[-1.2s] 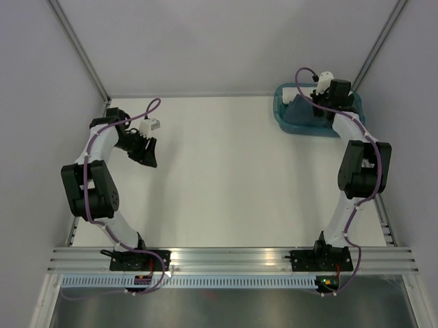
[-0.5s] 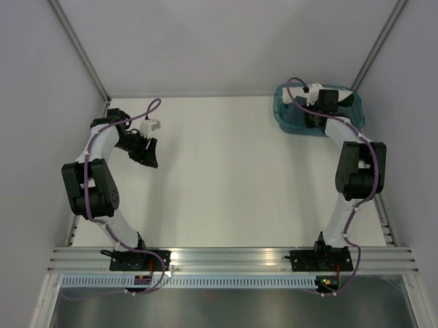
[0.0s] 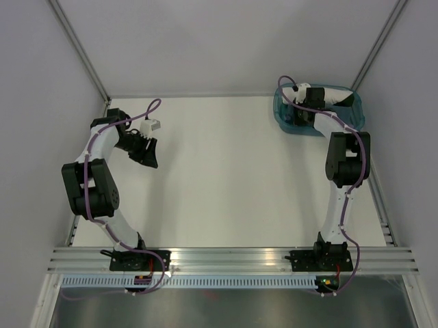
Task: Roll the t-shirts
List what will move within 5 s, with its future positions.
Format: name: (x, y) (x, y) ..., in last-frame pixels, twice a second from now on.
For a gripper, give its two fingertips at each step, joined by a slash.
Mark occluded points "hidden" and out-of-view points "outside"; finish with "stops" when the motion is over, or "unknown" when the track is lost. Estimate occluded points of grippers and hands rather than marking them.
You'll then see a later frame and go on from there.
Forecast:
robot's right gripper: (294, 121)/(294, 121) (288, 109)/(292, 108) (288, 87)/(302, 87) (287, 99)/(298, 98) (294, 104)/(294, 104) (286, 109)/(286, 109) (278, 107)/(292, 103) (334, 107)/(346, 110) (338, 120)/(348, 125) (340, 124)/(340, 124) (337, 125)/(347, 126)

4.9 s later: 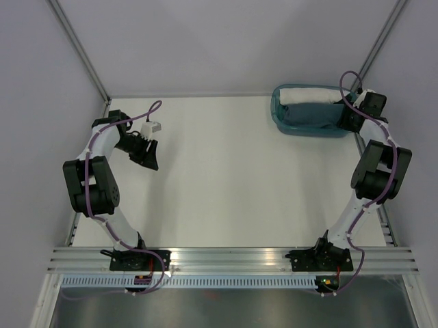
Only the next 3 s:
robot's left gripper: (152, 165)/(158, 169) (152, 165)/(158, 169) (152, 166)/(158, 170) (152, 167)/(159, 171) (152, 167)/(159, 171) (145, 164)/(159, 172) (137, 172)/(154, 179)
robot's right gripper: (338, 124)/(347, 126) (336, 107)/(337, 107) (326, 125)/(326, 125) (323, 125)/(323, 125) (330, 108)/(352, 111) (347, 145)/(371, 156) (342, 165)/(363, 180)

